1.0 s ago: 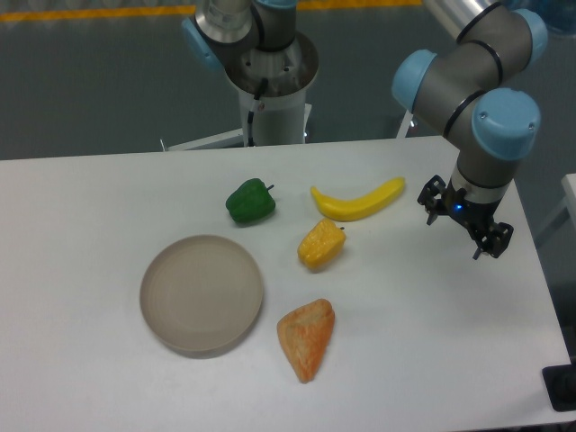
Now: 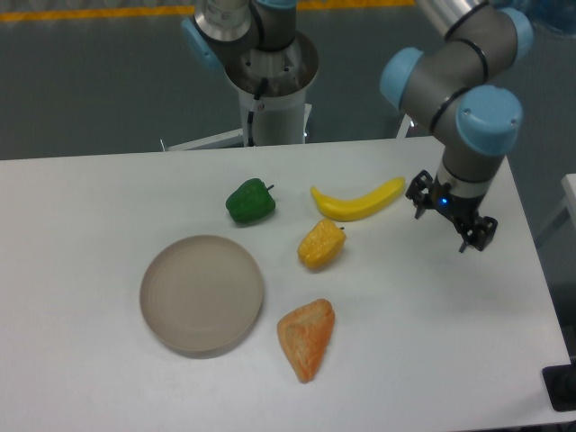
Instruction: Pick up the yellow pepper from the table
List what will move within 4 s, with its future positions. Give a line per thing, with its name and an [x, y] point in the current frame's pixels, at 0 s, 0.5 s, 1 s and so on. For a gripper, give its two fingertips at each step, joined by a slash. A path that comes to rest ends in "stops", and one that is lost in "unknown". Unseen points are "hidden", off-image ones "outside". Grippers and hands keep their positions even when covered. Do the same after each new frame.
yellow pepper: [321, 244] [321, 244] [321, 244] [321, 244] [320, 244] [326, 245] [353, 244] [412, 237] [438, 229]
gripper: [467, 252]/[425, 221] [409, 233]/[373, 201] [360, 237]/[325, 207] [342, 245]/[310, 214] [338, 254]/[306, 223] [327, 255]/[307, 236] [356, 251]/[346, 243] [420, 240]/[408, 232] [445, 234]/[436, 228]

